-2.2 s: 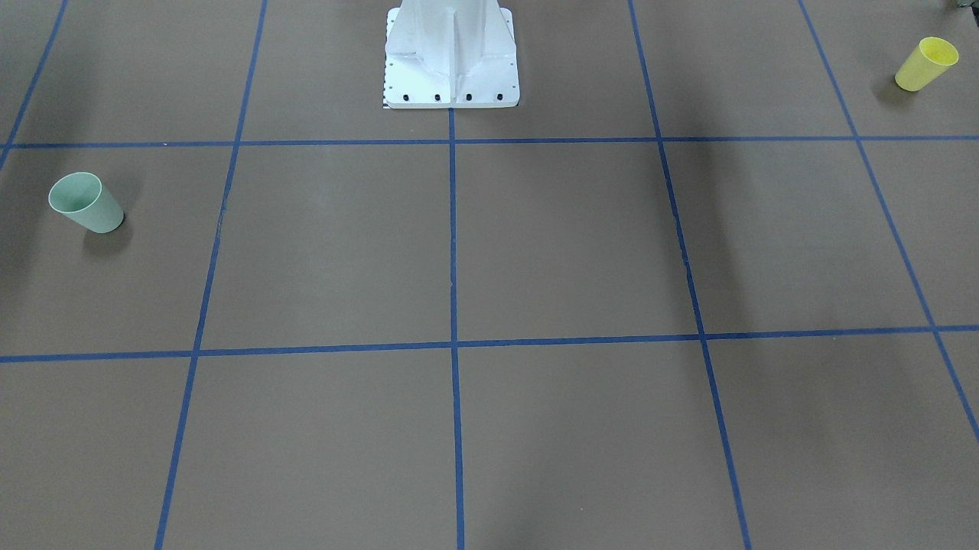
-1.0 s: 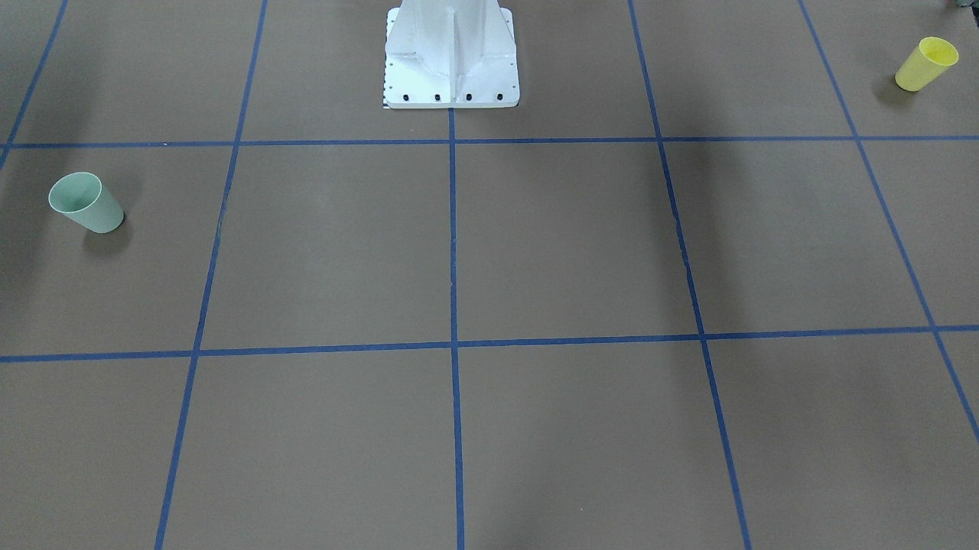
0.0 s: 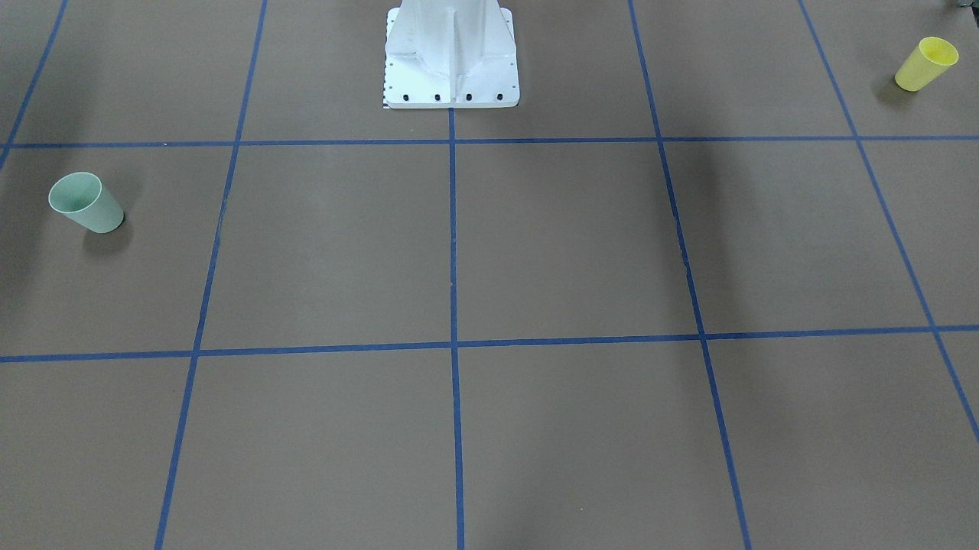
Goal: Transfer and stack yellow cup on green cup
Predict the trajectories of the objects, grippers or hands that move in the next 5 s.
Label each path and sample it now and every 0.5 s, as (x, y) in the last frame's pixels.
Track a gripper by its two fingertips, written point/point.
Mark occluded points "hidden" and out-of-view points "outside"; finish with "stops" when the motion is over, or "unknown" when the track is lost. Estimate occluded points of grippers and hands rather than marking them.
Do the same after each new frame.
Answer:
robot's left gripper: outside outside outside outside outside outside (925, 57)/(951, 96) (907, 59)/(937, 91) (918, 61)/(950, 88) (911, 58)/(946, 81) (909, 53)/(946, 72)

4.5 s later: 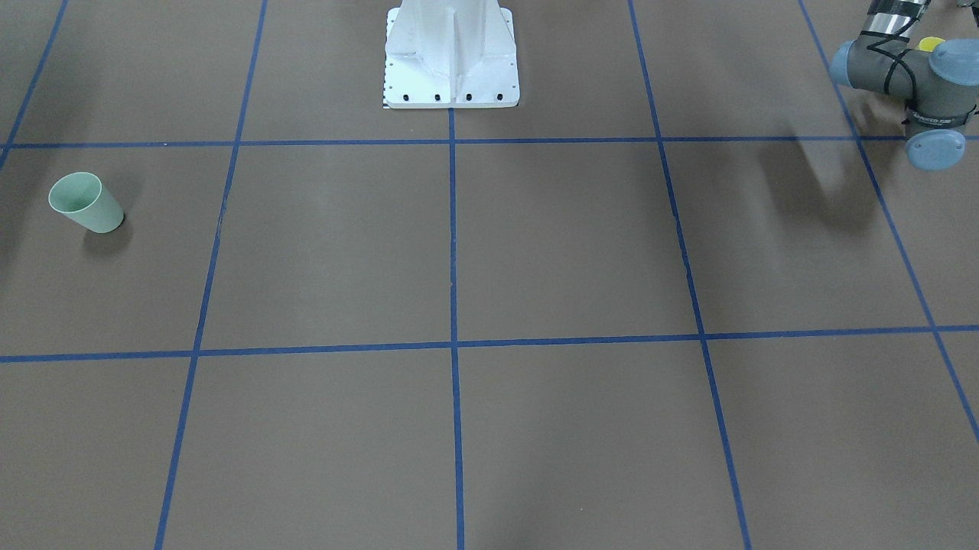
robot's left gripper: (911, 57)/(946, 80) (909, 52)/(945, 71) (909, 50)/(946, 67) (915, 50)/(943, 64) (938, 31)/(965, 46) outside outside outside outside outside outside

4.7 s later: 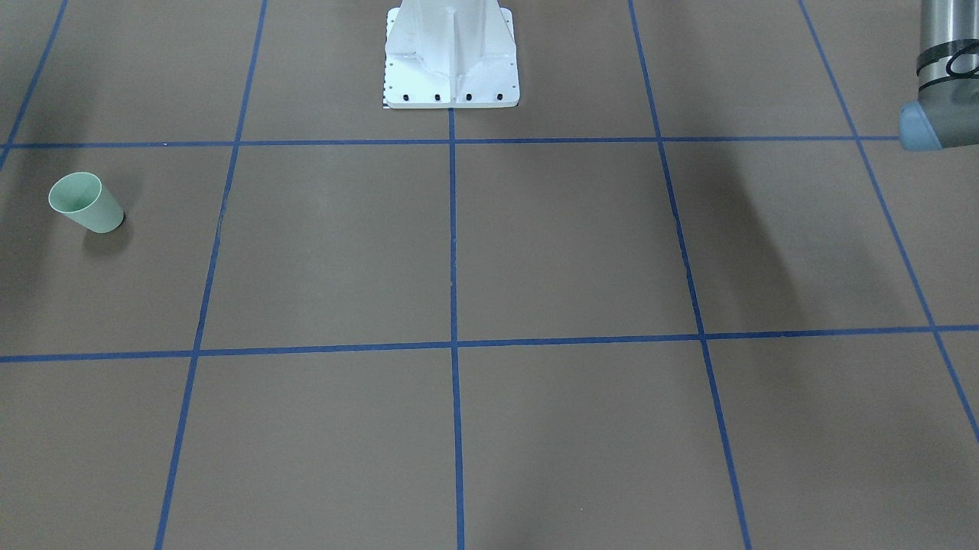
yellow cup: hidden hidden (840, 385) (775, 352) (650, 290) (526, 227) (460, 193) (455, 188) (450, 183) stops
robot's left gripper: outside outside (939, 410)/(895, 417) (751, 379)/(694, 362) (535, 281)/(496, 249) (475, 236)/(448, 200) (462, 221)/(437, 185) (458, 217)/(435, 181) (455, 213)/(433, 178) stops
robot's right gripper: outside outside outside outside outside (50, 203)/outside (285, 187)/(227, 223) (405, 172)/(340, 196) (443, 173)/(379, 194) (446, 183)/(383, 202) (447, 182)/(392, 199)

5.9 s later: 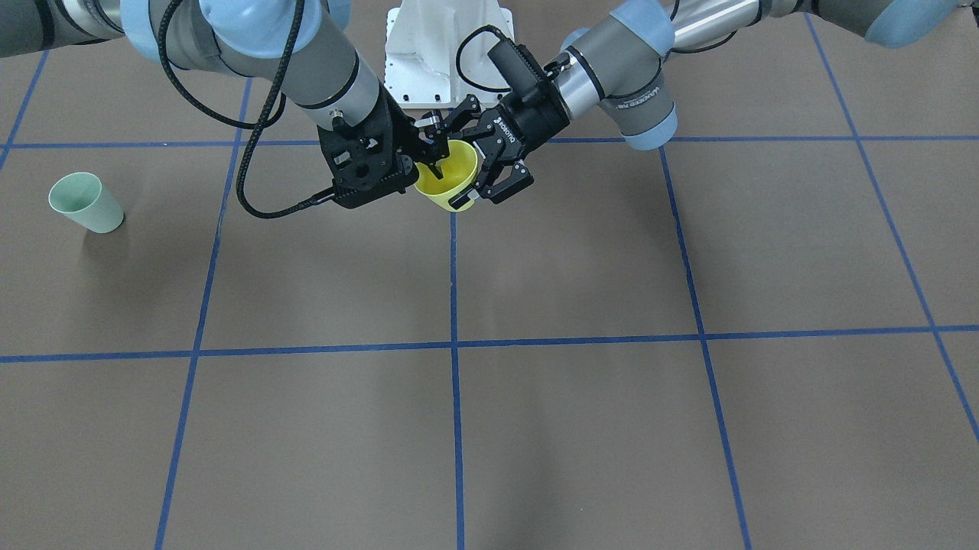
yellow cup: (448, 176) (449, 176) (450, 176) (452, 175) (454, 175) (450, 177) (440, 184) (408, 211) (304, 261) (210, 281) (136, 281)
robot's left gripper: (451, 205)/(429, 170) (452, 206)/(430, 171) (453, 205)/(430, 170) (454, 203)/(433, 168) (454, 202)/(432, 167) (453, 201)/(431, 165) (461, 204)/(432, 157) (462, 206)/(433, 159) (469, 215)/(438, 168) (520, 270)/(482, 228) (650, 330)/(598, 297)
robot's right gripper: (437, 174)/(403, 189) (438, 174)/(410, 186) (437, 178)/(410, 189) (440, 185)/(418, 194) (444, 182)/(424, 189) (434, 187)/(429, 189) (425, 197)/(421, 198) (390, 219)/(388, 220) (287, 269)/(284, 269) (174, 292)/(171, 292) (112, 288)/(109, 289)

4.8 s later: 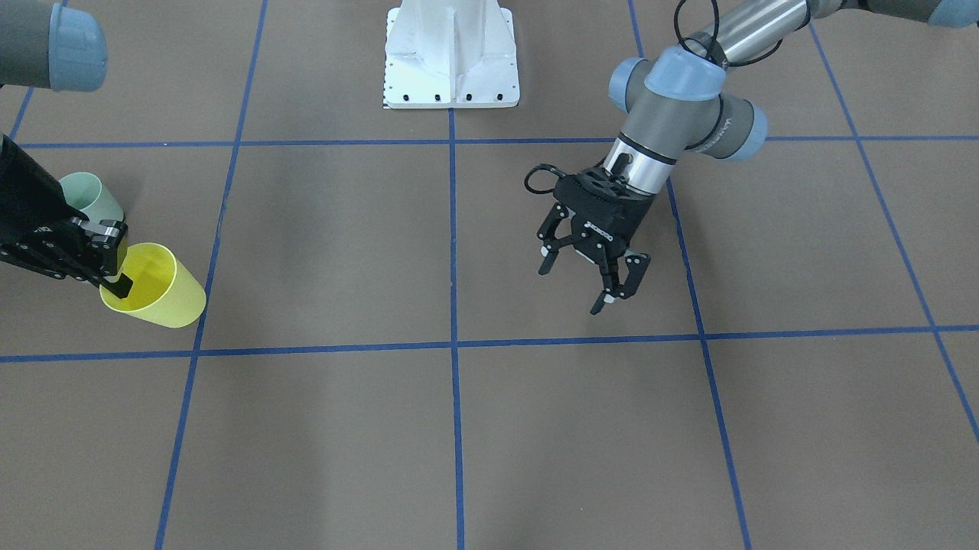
yellow cup: (154, 286) (102, 273) (59, 247) (22, 212) (21, 190) (37, 174) (49, 162) (52, 169) (55, 175) (61, 180) (67, 185)
robot's left gripper: (595, 313)/(548, 277) (754, 340)/(693, 313) (931, 306)/(860, 286) outside/(967, 231) outside outside/(970, 177) stops
robot's right gripper: (128, 291)/(125, 291) (81, 280)/(78, 281) (16, 259)/(13, 259) outside outside (25, 159)/(22, 160) (25, 170)/(22, 170) (28, 177)/(26, 177) (31, 181)/(28, 181) (38, 186)/(35, 187) (42, 195)/(39, 195)

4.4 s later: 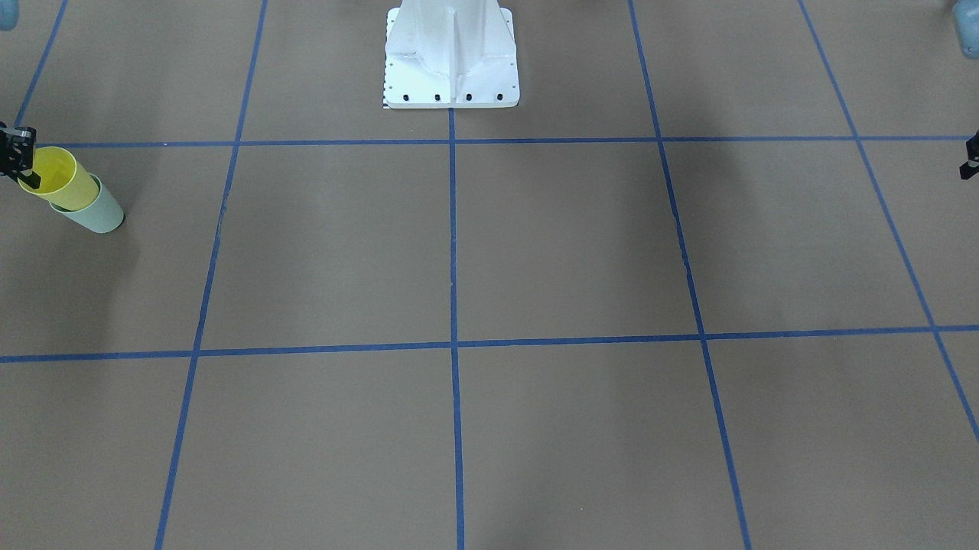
yellow cup: (60, 179) (66, 184) (73, 190) (79, 195) stops
robot's left gripper: outside/(967, 175) outside/(967, 175) outside/(967, 175) outside/(967, 175) outside/(967, 174) outside outside stops
robot's right gripper: (37, 185)/(34, 186) (41, 193)/(38, 194) (47, 197)/(45, 198) (60, 196)/(38, 200) (45, 207)/outside outside outside outside outside stops

